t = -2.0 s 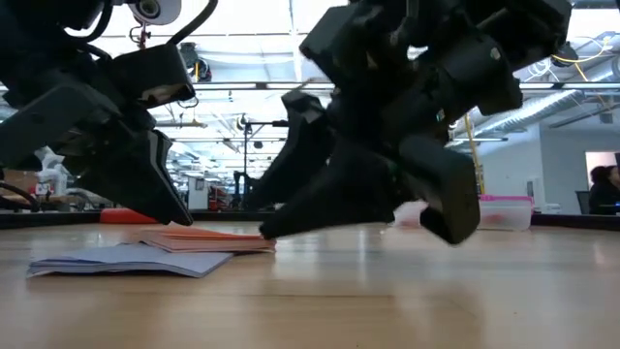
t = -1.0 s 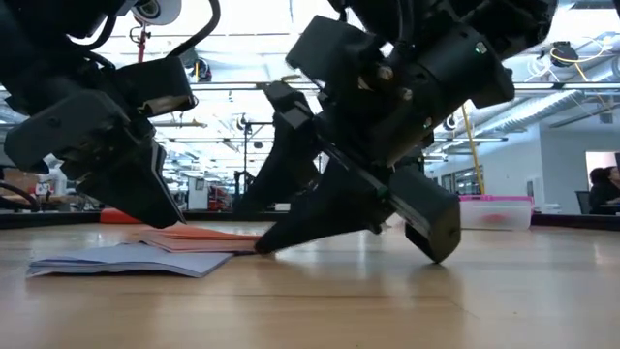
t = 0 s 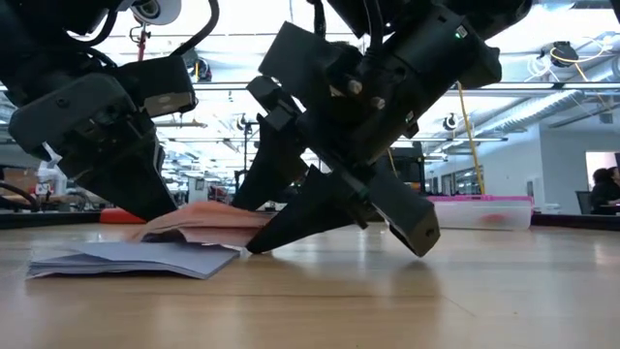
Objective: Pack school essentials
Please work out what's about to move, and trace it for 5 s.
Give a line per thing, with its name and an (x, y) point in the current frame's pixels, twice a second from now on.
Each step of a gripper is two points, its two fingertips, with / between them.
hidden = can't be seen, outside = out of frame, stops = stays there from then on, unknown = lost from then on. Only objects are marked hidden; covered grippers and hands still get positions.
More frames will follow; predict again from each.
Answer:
pink sticky note pad: (203, 225) (207, 228) (210, 231) (236, 210) (265, 149) (275, 139) (280, 141) (288, 135) (290, 134) (283, 144) (279, 148)
robot's left gripper: (186, 233)/(185, 233) (182, 236)/(181, 236) (182, 235)/(182, 236) (201, 177)/(199, 175) (244, 123)/(245, 133) (275, 127)/(276, 128) (278, 126)/(279, 126) (289, 115)/(290, 114) (287, 119)/(288, 119) (281, 129)/(282, 129) (279, 132)/(280, 132)
robot's right gripper: (272, 258)/(252, 230) (269, 252)/(259, 237) (264, 242)/(261, 238) (278, 206)/(275, 203) (306, 138)/(304, 137) (314, 129)/(309, 128) (320, 109)/(306, 102) (316, 120)/(310, 113) (315, 119)/(314, 118) (323, 129)/(318, 125) (330, 130)/(323, 123)

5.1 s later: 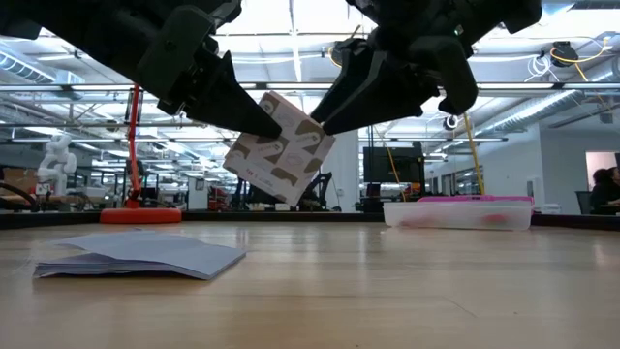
pink sticky note pad: (279, 148) (282, 144) (294, 140) (341, 136) (393, 139) (446, 163) (434, 173) (428, 184) (429, 190) (431, 196) (431, 202)
robot's left gripper: (280, 132)/(280, 132) (284, 124)/(285, 124) (283, 123)/(286, 124) (267, 143)/(280, 138) (270, 139)/(285, 129) (270, 139)/(285, 129) (270, 139)/(286, 128) (270, 139)/(286, 128) (272, 136)/(288, 125) (276, 130)/(292, 117) (276, 131)/(292, 118)
robot's right gripper: (329, 131)/(319, 122) (315, 127)/(310, 123) (318, 130)/(317, 129) (361, 127)/(360, 126) (401, 125)/(400, 124) (465, 143)/(465, 142) (438, 156)/(438, 155) (436, 168)/(436, 167) (437, 175)/(437, 174) (439, 178)/(440, 176) (434, 190)/(435, 185)

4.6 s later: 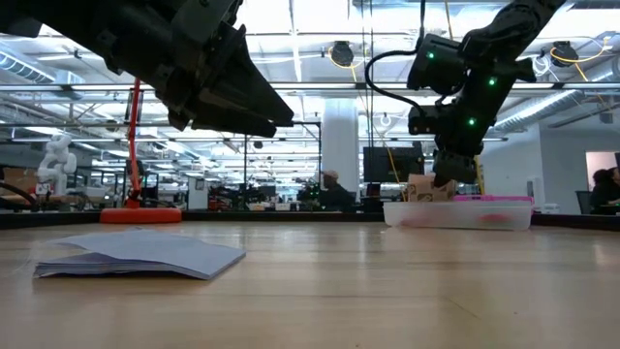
pink sticky note pad: (431, 197) (430, 204) (430, 211) (429, 216) stops
lavender sticky note pad: (141, 257) (141, 257) (141, 257) (141, 257) (141, 257) (141, 257) (141, 257) (148, 252) (183, 226) (208, 210) (215, 208)
robot's left gripper: (276, 130)/(292, 117) (277, 131)/(292, 118) (275, 139)/(283, 124) (231, 105)/(217, 74) (197, 84)/(194, 79) (163, 128)/(152, 122) (177, 225)/(132, 243) (179, 250)/(159, 266) (200, 215)/(199, 216) (212, 170)/(211, 170) (225, 173)/(225, 173)
robot's right gripper: (439, 181)/(439, 178) (432, 191)/(434, 186) (422, 171)/(424, 166) (424, 141)/(417, 141) (409, 79)/(396, 86) (407, 75)/(392, 91) (413, 84)/(397, 98) (413, 84)/(397, 97) (413, 84)/(397, 97) (412, 86)/(395, 99) (345, 182)/(324, 163)

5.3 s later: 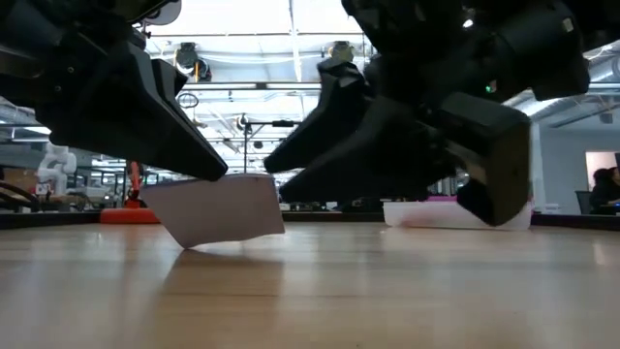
lavender sticky note pad: (215, 208) (222, 207) (274, 181) (363, 130) (424, 116) (456, 143) (466, 163) (470, 180) (471, 189) (472, 198) (472, 200)
robot's left gripper: (225, 173)/(225, 173) (229, 166)/(229, 166) (229, 143)/(226, 145) (225, 147)/(228, 133) (247, 125)/(252, 104) (253, 122)/(261, 99) (261, 118)/(271, 93) stops
robot's right gripper: (288, 194)/(275, 170) (269, 189)/(267, 184) (306, 171)/(306, 170) (387, 97)/(387, 97) (442, 78)/(442, 78) (474, 122)/(474, 122) (479, 147)/(479, 147) (482, 158)/(481, 158) (488, 164)/(486, 162) (494, 169)/(486, 162) (486, 155)/(479, 148)

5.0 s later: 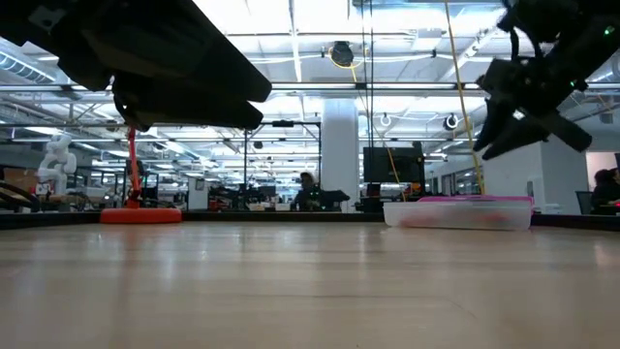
robot's left gripper: (262, 118)/(269, 93) (293, 87)/(302, 61) (306, 22)/(315, 6) (339, 29)/(344, 21) (303, 67)/(303, 67) (242, 89)/(242, 89) (200, 95)/(199, 94) (185, 93)/(184, 92) stops
robot's right gripper: (486, 155)/(479, 148) (448, 93)/(445, 90) (463, 49)/(463, 49) (500, 38)/(499, 39) (523, 66)/(522, 66) (530, 75)/(530, 75) (534, 72)/(533, 72) (501, 73)/(501, 73) (481, 77)/(481, 77) (478, 94)/(478, 94) (486, 97)/(486, 97)

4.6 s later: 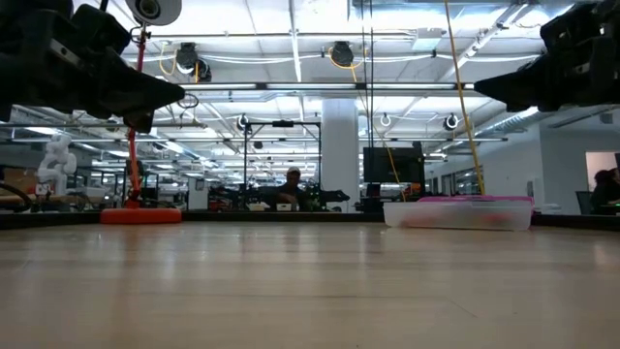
robot's left gripper: (183, 91)/(182, 90) (182, 90)/(182, 90) (182, 90)/(182, 90) (172, 86)/(172, 85) (158, 65)/(158, 64) (165, 78)/(165, 77) (157, 73)/(157, 73) (148, 74)/(148, 74) (145, 79)/(145, 79) (151, 85)/(149, 84) (150, 85)/(150, 84)
robot's right gripper: (478, 99)/(478, 99) (487, 97)/(487, 97) (496, 96)/(496, 96) stops

